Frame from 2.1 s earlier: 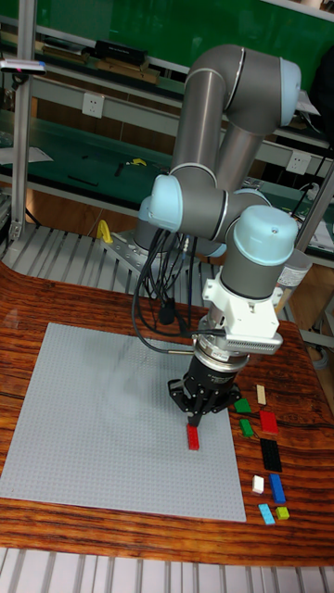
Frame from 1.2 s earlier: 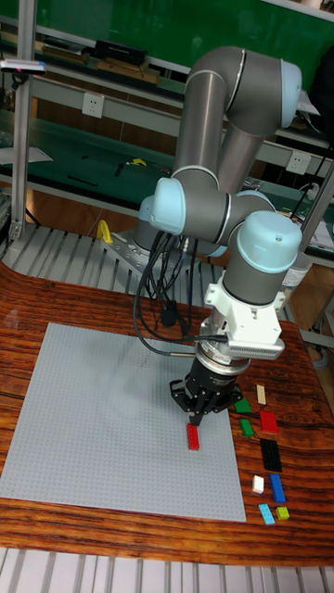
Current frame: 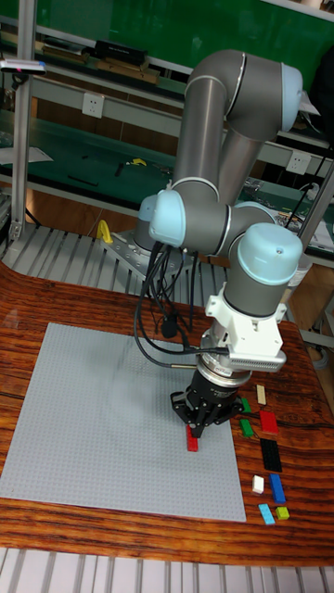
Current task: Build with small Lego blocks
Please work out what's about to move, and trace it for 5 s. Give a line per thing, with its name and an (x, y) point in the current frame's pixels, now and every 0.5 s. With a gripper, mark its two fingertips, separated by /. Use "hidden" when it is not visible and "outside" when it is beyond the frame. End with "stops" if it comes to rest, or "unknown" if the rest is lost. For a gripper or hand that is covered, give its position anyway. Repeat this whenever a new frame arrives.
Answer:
black two-finger gripper: (194, 436)/(198, 437) (195, 436)/(199, 437) (195, 435)/(199, 436) (196, 435)/(200, 436) (195, 436)/(199, 437) (194, 437)/(198, 438) (194, 435)/(199, 436) (196, 432)/(200, 433) (197, 428)/(201, 429) (196, 432)/(200, 433) (193, 437)/(198, 438)

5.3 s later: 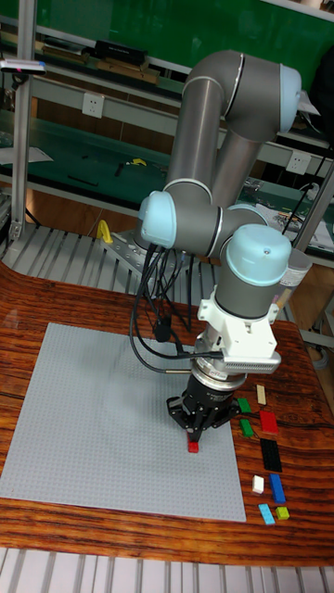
black two-finger gripper: (192, 440)/(196, 441) (195, 435)/(199, 436) (198, 430)/(202, 431) (200, 426)/(204, 427) (202, 429)/(208, 430) (211, 436)/(227, 437) (220, 443)/(245, 443) (229, 451)/(262, 450) (236, 458)/(270, 457) (244, 465)/(278, 464) (249, 471)/(282, 472)

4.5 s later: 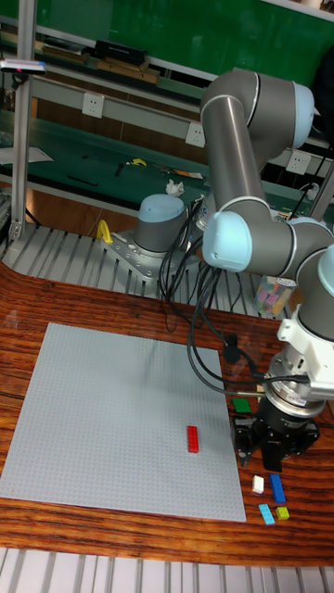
black two-finger gripper: (244, 465)/(278, 464) (249, 471)/(282, 472) (255, 478)/(286, 479) (259, 484)/(289, 486) (257, 486)/(286, 488) (250, 483)/(278, 487) (245, 481)/(272, 486) (249, 480)/(273, 486) (253, 480)/(275, 486) stops

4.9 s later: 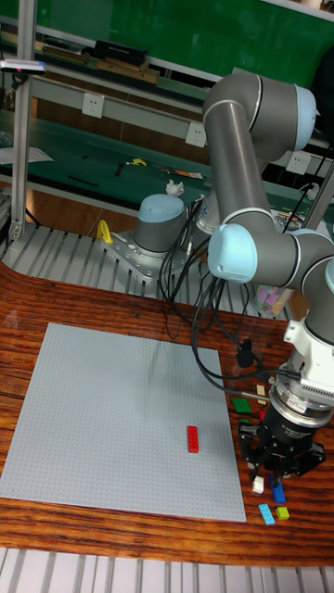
white Lego brick: (258, 485) (258, 485) (258, 485) (258, 485) (258, 485) (258, 485) (258, 485) (259, 485) (261, 485) (260, 480) (257, 474)
black two-finger gripper: (253, 479)/(274, 486) (251, 477)/(272, 483) (249, 476)/(271, 482) (249, 478)/(270, 484) (248, 480)/(270, 486) (246, 479)/(268, 485) (249, 480)/(271, 486) (252, 482)/(270, 488) (255, 485)/(268, 489) (254, 481)/(266, 484) (252, 475)/(264, 478)

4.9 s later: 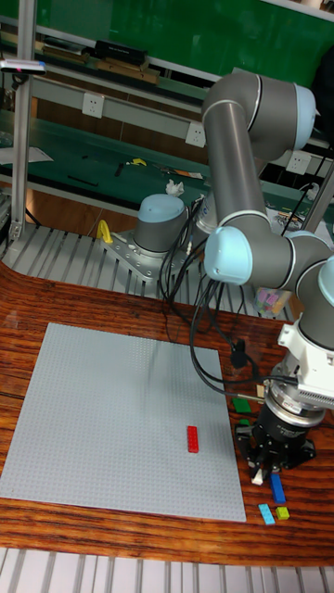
white Lego brick: (258, 476) (254, 466) (249, 457) (231, 446) (209, 435) (197, 430) (198, 434) (199, 438) stops
black two-finger gripper: (253, 477)/(265, 480) (248, 467)/(260, 470) (243, 458)/(255, 461) (225, 447)/(237, 450) (203, 436)/(216, 439) (191, 432)/(203, 434) (192, 436)/(205, 438) (193, 440)/(206, 442) stops

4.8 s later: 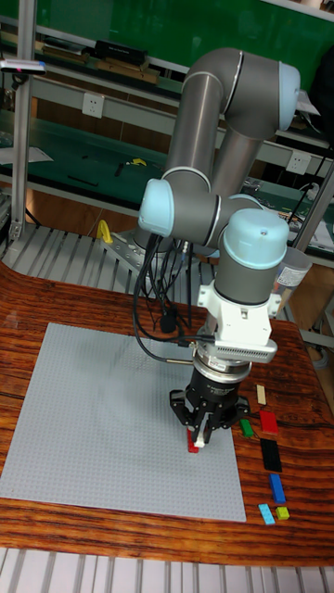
black two-finger gripper: (194, 441)/(207, 442) (192, 441)/(205, 443) (190, 442)/(203, 443) (189, 443)/(202, 444) (189, 444)/(202, 445) (189, 445)/(202, 446) (189, 442)/(202, 443) (190, 443)/(202, 444) (189, 442)/(204, 443) (187, 441)/(207, 441) (185, 439)/(210, 439)

